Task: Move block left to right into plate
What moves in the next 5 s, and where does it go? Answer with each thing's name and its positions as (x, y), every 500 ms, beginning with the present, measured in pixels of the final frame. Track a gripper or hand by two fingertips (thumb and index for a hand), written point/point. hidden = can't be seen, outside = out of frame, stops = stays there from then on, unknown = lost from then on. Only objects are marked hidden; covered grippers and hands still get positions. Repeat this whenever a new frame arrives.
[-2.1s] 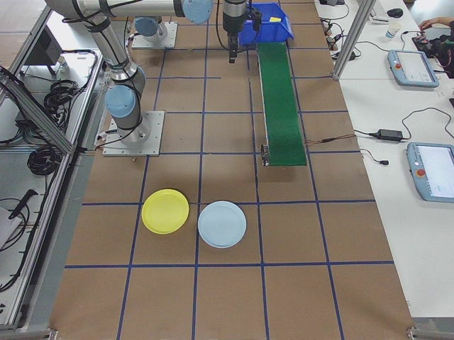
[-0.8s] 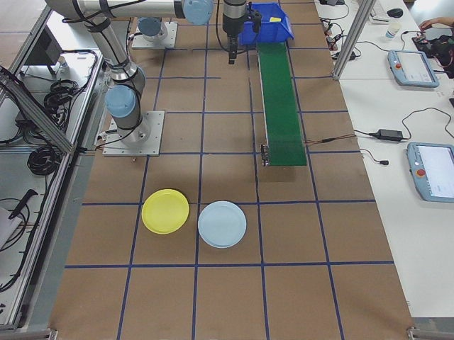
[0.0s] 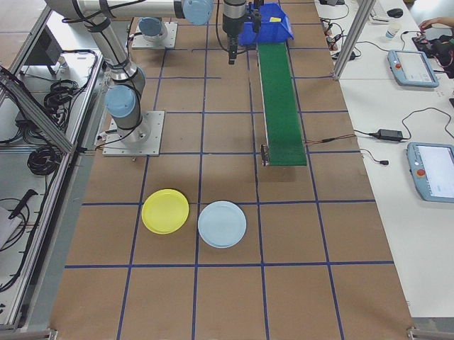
purple block: hidden hidden hidden hidden hidden hidden (273, 16) (275, 38) (276, 47) (276, 52) (277, 55)
robot's left gripper: (263, 5)/(259, 14) (262, 11)/(257, 20) (258, 18)/(254, 26) (253, 27)/(252, 29) (257, 13)/(256, 16) outside/(266, 2) (276, 18)/(275, 20) (277, 34)/(273, 43) (276, 30)/(273, 39) (273, 9)/(271, 19) outside/(268, 8)
robot's right gripper: (231, 49)/(232, 64) (231, 49)/(232, 64) (231, 49)/(232, 64) (231, 49)/(232, 64) (231, 49)/(232, 64) (231, 49)/(232, 64) (231, 49)/(232, 64) (231, 49)/(232, 64) (231, 50)/(232, 65) (233, 52)/(233, 66) (252, 62)/(252, 76)

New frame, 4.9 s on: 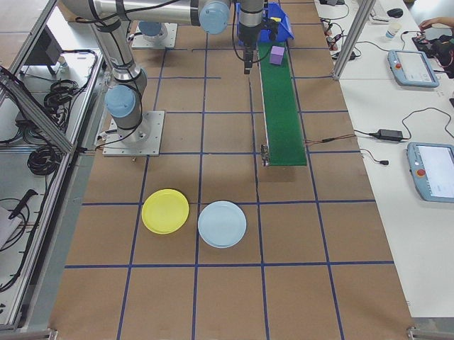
purple block: (277, 55) hidden hidden hidden hidden hidden hidden hidden (281, 94) (281, 99) (282, 104)
yellow block: (275, 22) hidden hidden (275, 22) (277, 12) (278, 14) (276, 31) (273, 41) (272, 48) (273, 51) (274, 55)
robot's left gripper: outside/(268, 7) (274, 8)/(270, 17) (277, 16)/(273, 25) (276, 22)/(274, 27) (279, 10)/(277, 15) (279, 3)/(277, 8) (277, 28)/(273, 33) (278, 30)/(272, 39) (269, 5)/(264, 16) outside outside
robot's right gripper: (246, 60)/(247, 74) (268, 68)/(269, 84) (276, 79)/(277, 97) (279, 88)/(280, 107) (280, 89)/(280, 109) (281, 92)/(282, 111) (286, 97)/(288, 116) (289, 99)/(290, 118) stops

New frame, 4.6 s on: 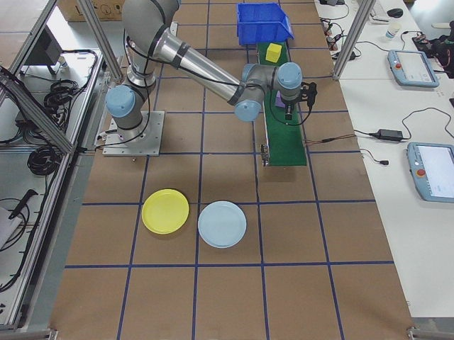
purple block: (282, 100) (282, 105) (283, 110) (283, 119) (283, 129) (283, 139) (263, 163) (239, 189) (220, 210) (216, 219) (215, 225)
yellow block: (273, 52) (274, 57) (274, 61) (275, 65) (276, 69) (276, 73) (277, 78) (278, 83) (279, 88) (280, 93) (280, 97)
robot's right gripper: (292, 97)/(290, 116) (292, 99)/(290, 118) (292, 101)/(290, 120) (293, 104)/(291, 123) (292, 116)/(291, 123) (291, 132)/(292, 138) (277, 159)/(277, 166) (243, 193)/(241, 201) (230, 201)/(225, 223) (236, 201)/(231, 224) (267, 175)/(266, 197)

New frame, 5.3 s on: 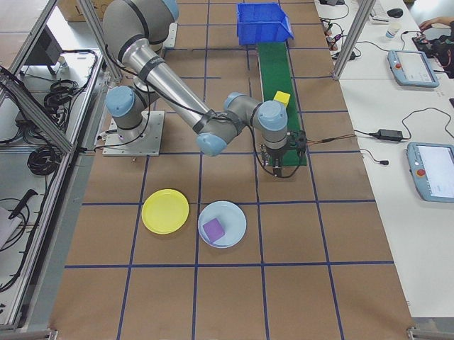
yellow block: (281, 101) (281, 106) (282, 112) (283, 118) (283, 123) (284, 127) (261, 146) (226, 171) (193, 194) (175, 206) (171, 211)
robot's right gripper: (280, 153)/(279, 173) (295, 129)/(291, 149) (303, 107)/(297, 126) (299, 112)/(292, 130) (297, 116)/(290, 134) (289, 125)/(286, 132) (283, 136)/(282, 143) (243, 168)/(241, 176) (194, 191)/(190, 199) (178, 193)/(165, 213) (185, 191)/(172, 210)

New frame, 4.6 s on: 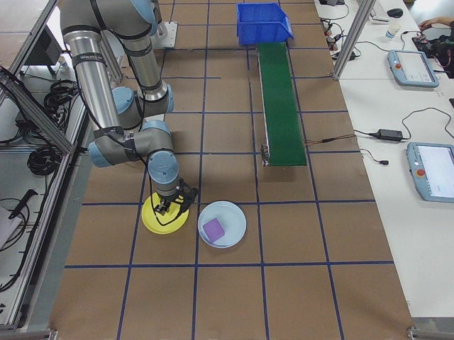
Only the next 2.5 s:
human hand: (424, 29)/(420, 29) (432, 22)/(428, 22) (440, 16)/(435, 15) outside outside outside
robot's right gripper: (178, 193)/(164, 213) (194, 185)/(182, 204) (242, 137)/(234, 155) (257, 89)/(252, 106) (255, 49)/(254, 64) (246, 52)/(246, 66)

